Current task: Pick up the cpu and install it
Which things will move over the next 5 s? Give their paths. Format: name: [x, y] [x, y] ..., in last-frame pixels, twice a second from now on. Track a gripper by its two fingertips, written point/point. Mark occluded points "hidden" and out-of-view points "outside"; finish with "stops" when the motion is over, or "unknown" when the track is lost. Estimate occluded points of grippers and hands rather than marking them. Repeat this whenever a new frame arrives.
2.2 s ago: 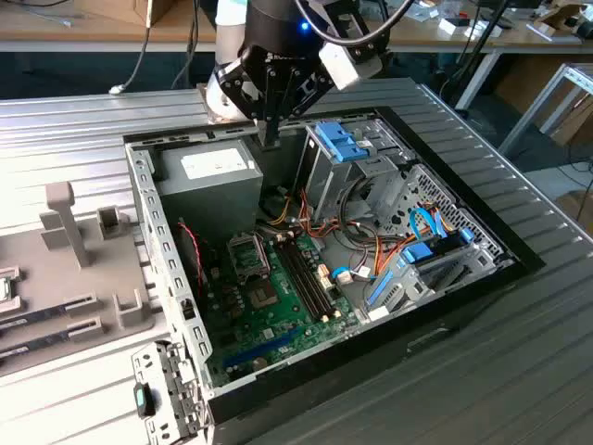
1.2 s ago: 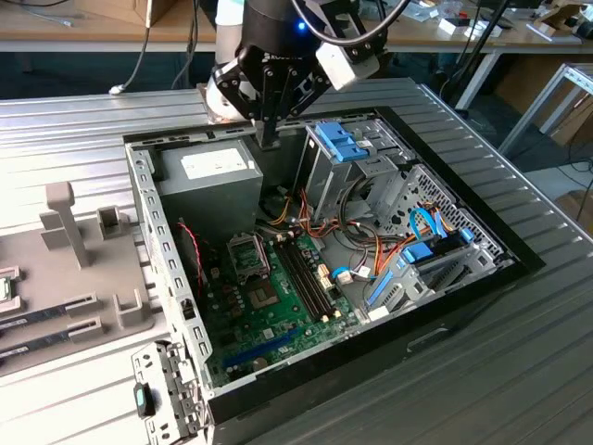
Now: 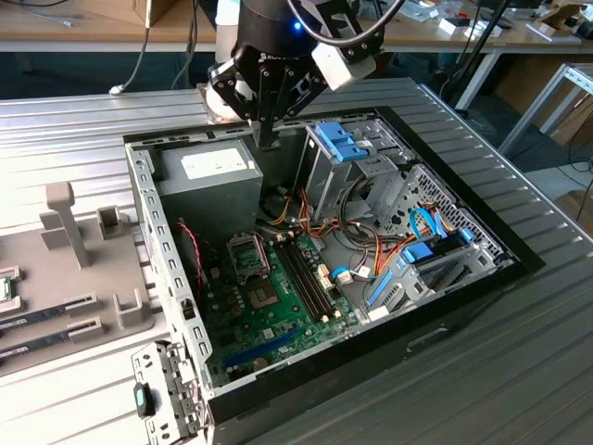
gripper: [262, 140]/[262, 140] [261, 140]/[261, 140] [261, 140]/[260, 140] [259, 141]/[259, 141] [258, 141]/[258, 141] [258, 141]/[257, 141] [256, 141]/[256, 141] [255, 141]/[255, 141] [254, 141]/[253, 141] stops

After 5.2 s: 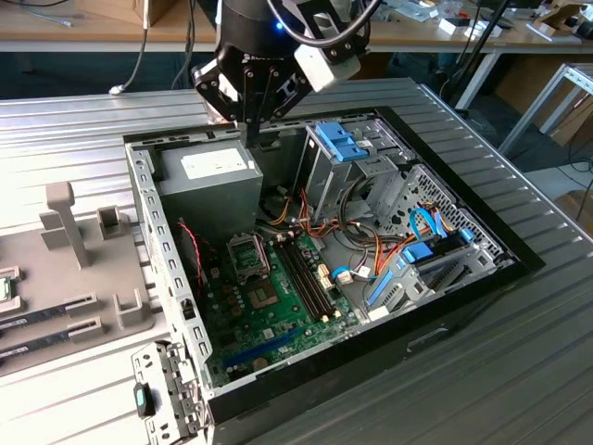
gripper: [250, 142]/[249, 142] [248, 142]/[248, 142] [247, 142]/[247, 142] [246, 142]/[245, 142] [243, 143]/[243, 143] [241, 143]/[241, 143] [239, 143]/[238, 143] [236, 144]/[236, 144] [234, 144]/[234, 144] stops

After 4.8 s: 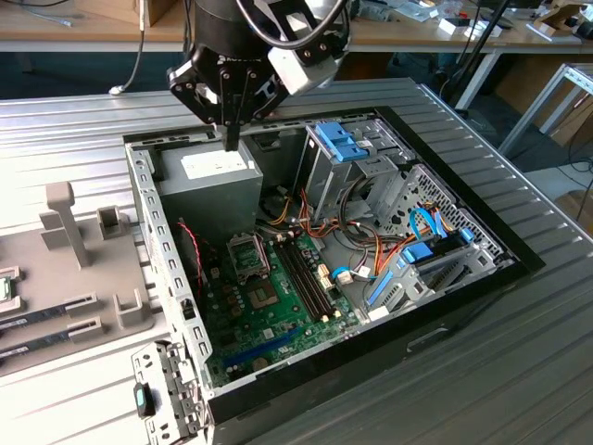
gripper: [231, 145]/[230, 145] [229, 145]/[229, 145] [227, 145]/[227, 145] [225, 145]/[225, 145] [222, 146]/[221, 146] [218, 146]/[217, 146] [215, 147]/[214, 147] [212, 147]/[211, 147] [209, 148]/[208, 148] [207, 148]/[206, 148] [204, 148]/[203, 148]

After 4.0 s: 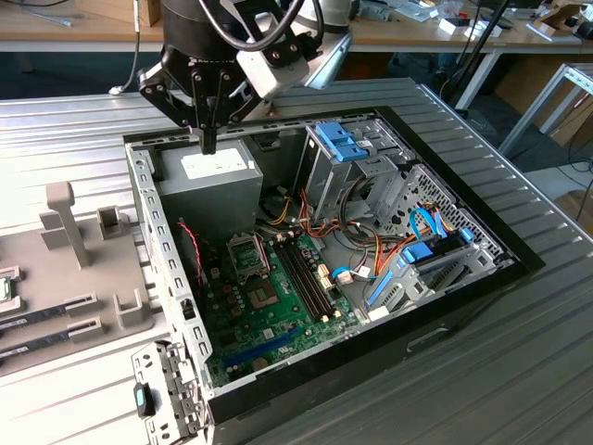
gripper: [209, 148]/[208, 148] [207, 148]/[206, 148] [204, 148]/[203, 148] [202, 149]/[201, 149] [199, 149]/[199, 149] [196, 150]/[196, 150] [194, 150]/[193, 150] [191, 150]/[191, 150] [188, 151]/[188, 151] [185, 151]/[184, 151] [182, 152]/[181, 152]

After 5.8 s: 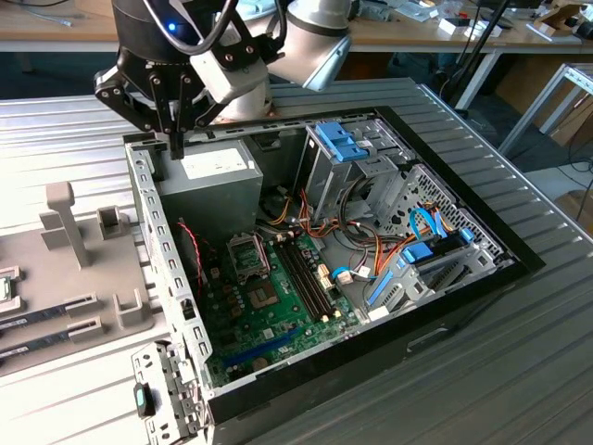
gripper: [177, 152]/[176, 152] [174, 153]/[173, 153] [171, 153]/[171, 153] [169, 154]/[168, 154] [166, 154]/[165, 154] [163, 154]/[162, 155] [161, 155]/[160, 155] [158, 155]/[158, 155] [155, 156]/[155, 156] [152, 156]/[152, 156] [150, 156]/[149, 157]

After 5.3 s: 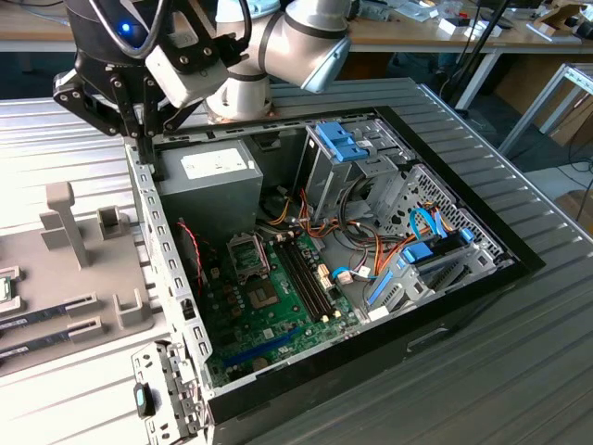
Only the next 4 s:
gripper: [148, 157]/[147, 157] [145, 157]/[145, 157] [142, 158]/[141, 158] [140, 158]/[139, 158] [137, 158]/[137, 158] [135, 159]/[134, 159] [132, 159]/[132, 159] stops

